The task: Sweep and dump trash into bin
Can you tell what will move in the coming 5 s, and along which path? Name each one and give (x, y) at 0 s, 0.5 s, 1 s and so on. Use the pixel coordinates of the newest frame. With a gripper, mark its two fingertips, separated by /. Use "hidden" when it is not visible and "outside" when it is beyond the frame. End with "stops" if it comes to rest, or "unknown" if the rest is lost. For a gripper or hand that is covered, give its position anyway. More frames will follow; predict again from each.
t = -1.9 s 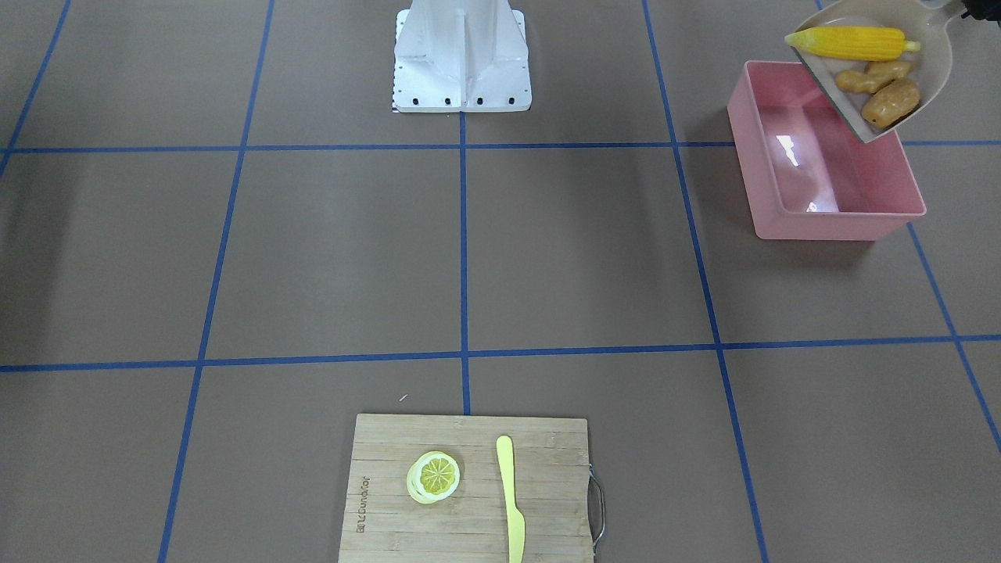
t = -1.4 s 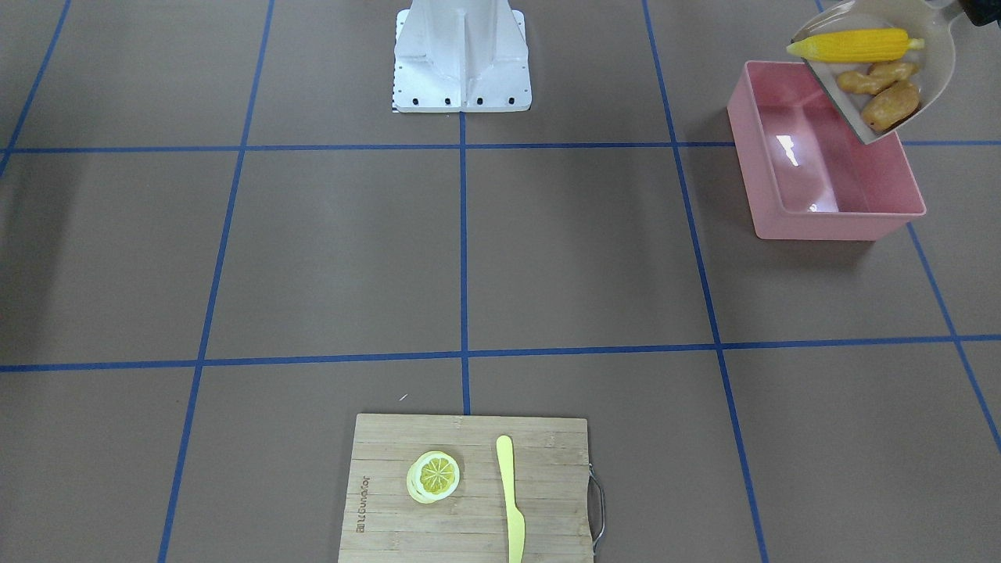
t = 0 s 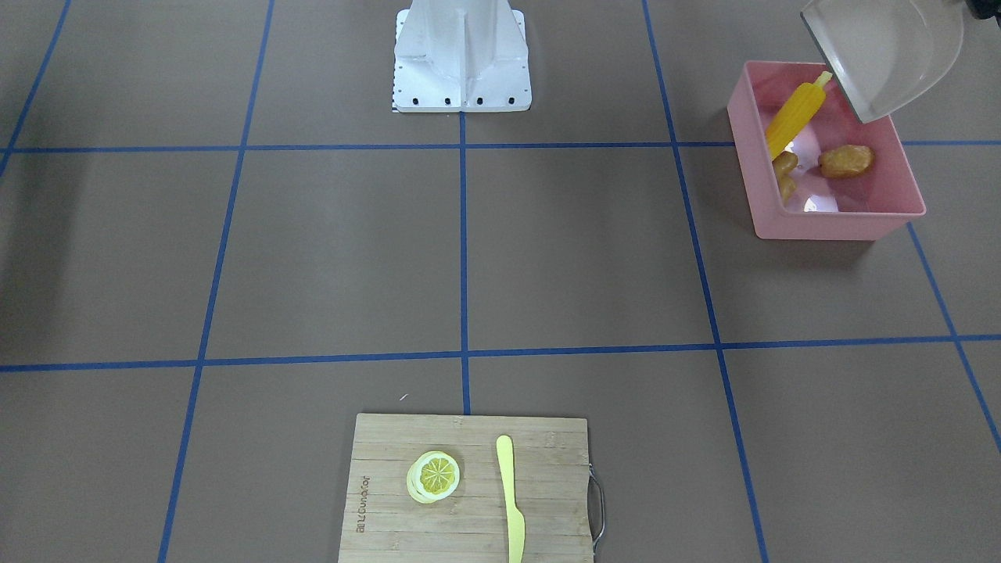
beige dustpan: (891, 47) (920, 35) (944, 29) (961, 31) (970, 54) (978, 85) (985, 116) (988, 159) (990, 207) (991, 255) (903, 276)
robot's left gripper: outside outside outside outside outside outside outside outside outside outside outside/(986, 215)

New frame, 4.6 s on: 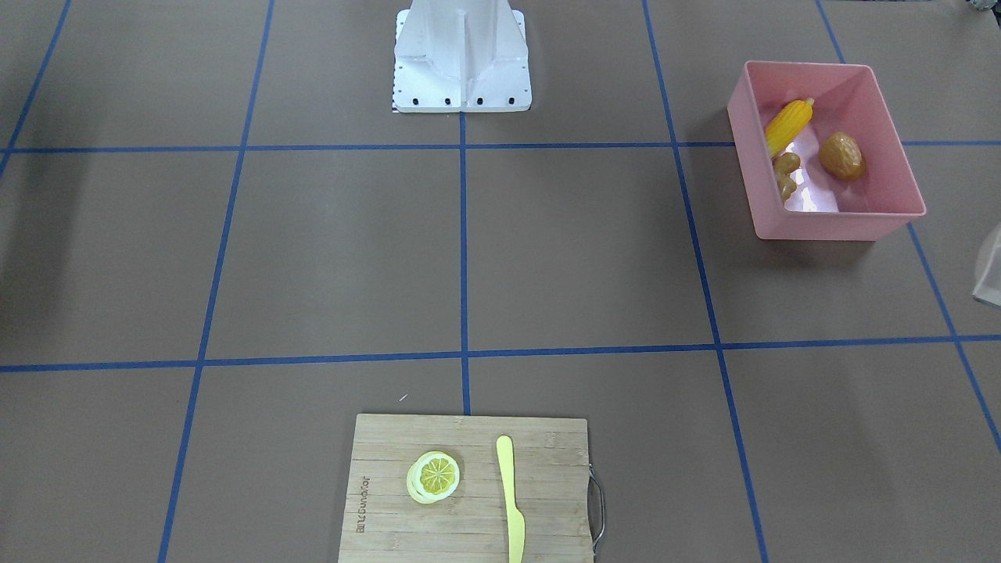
beige dustpan: (992, 269) (866, 279) (744, 286) (654, 263) (596, 258) (579, 275) (570, 276) (564, 273) stops
robot's left gripper: outside (966, 239)/(947, 224) (827, 245)/(815, 228) (728, 238)/(720, 221) (685, 253)/(680, 237) (668, 278)/(664, 262) (649, 283)/(647, 266) (642, 279)/(640, 261) (642, 288)/(637, 242) (662, 292)/(653, 241) (774, 316)/(745, 259)

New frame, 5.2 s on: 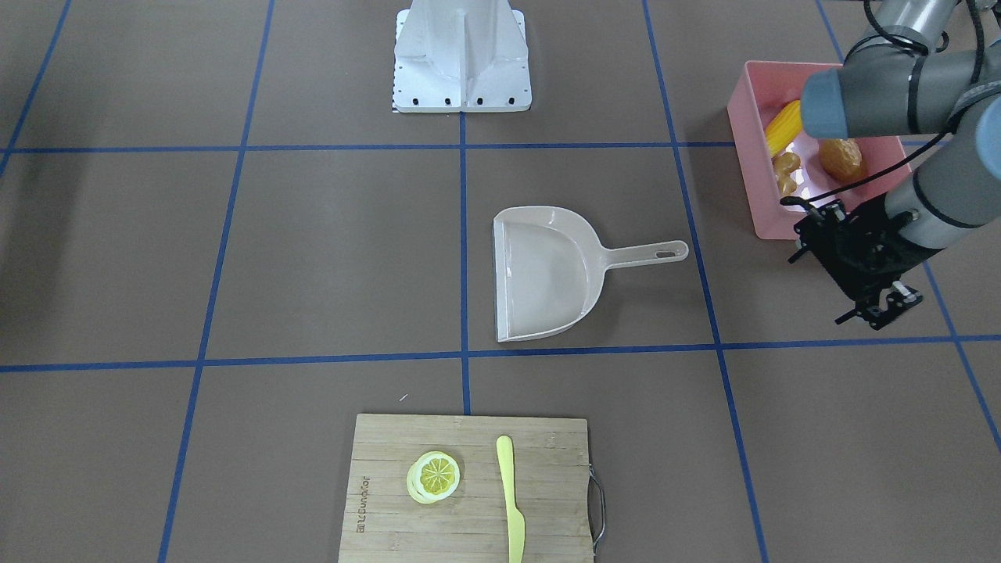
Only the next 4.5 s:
robot's left gripper: (831, 321)/(790, 265) outside/(944, 256) outside outside outside outside outside stops

